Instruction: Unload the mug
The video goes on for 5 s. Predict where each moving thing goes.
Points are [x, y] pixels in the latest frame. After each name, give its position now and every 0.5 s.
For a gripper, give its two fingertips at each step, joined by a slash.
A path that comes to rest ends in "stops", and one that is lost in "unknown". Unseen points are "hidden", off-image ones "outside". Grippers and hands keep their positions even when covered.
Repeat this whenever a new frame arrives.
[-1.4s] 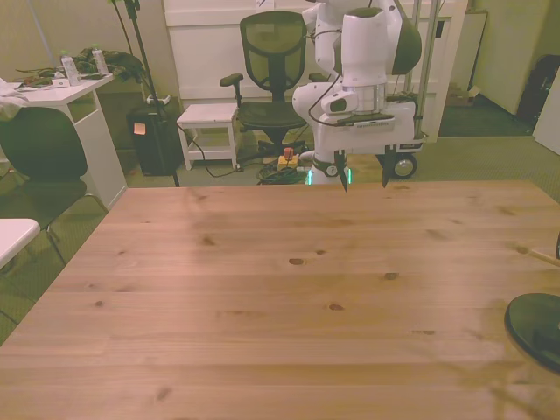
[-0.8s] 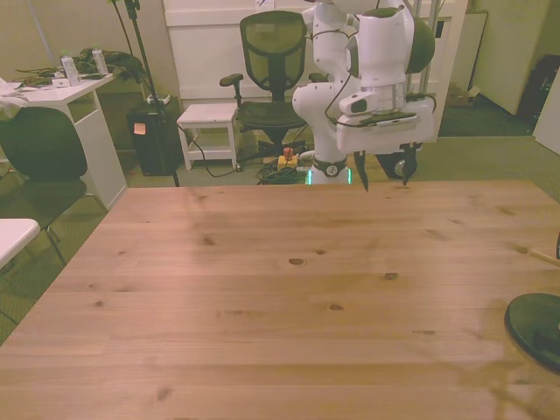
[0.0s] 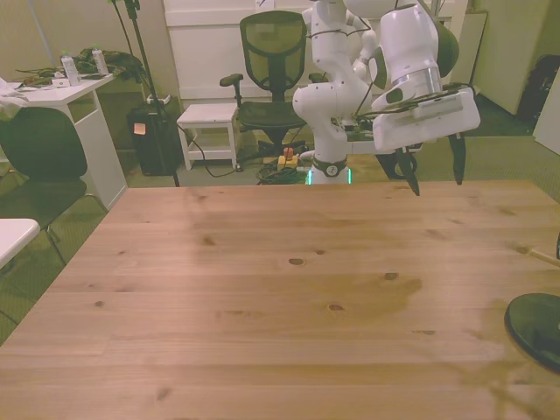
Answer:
gripper: [421, 191]/[460, 181] [433, 192]/[472, 179] [456, 202]/[496, 186] [491, 216]/[524, 196] [511, 223]/[534, 202] [515, 227]/[537, 206] [540, 249]/[554, 225] outside outside outside outside

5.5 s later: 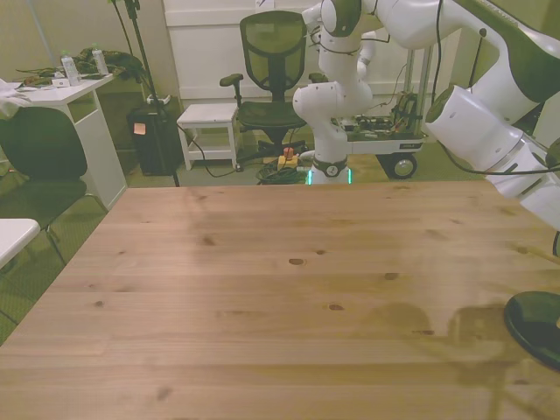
blue enamel mug: [558, 245] [558, 246] [558, 245] [558, 236] [558, 222] [558, 209] [550, 202] [524, 205] [484, 214] [452, 219] [428, 226]
gripper: outside outside outside outside outside outside outside [527, 205]/[527, 205] [493, 214]/[493, 214] [464, 219]/[464, 219] [441, 217]/[441, 217]

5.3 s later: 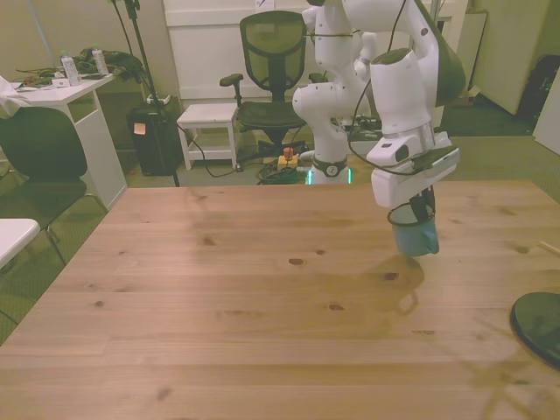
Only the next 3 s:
blue enamel mug: [414, 230] [402, 247] [396, 249] stops
gripper: [429, 229]/[429, 229] [418, 243]/[418, 243] [411, 247]/[411, 247] [407, 250]/[414, 246] [405, 253]/[423, 243] [409, 255]/[438, 238] [413, 239]/[441, 224]

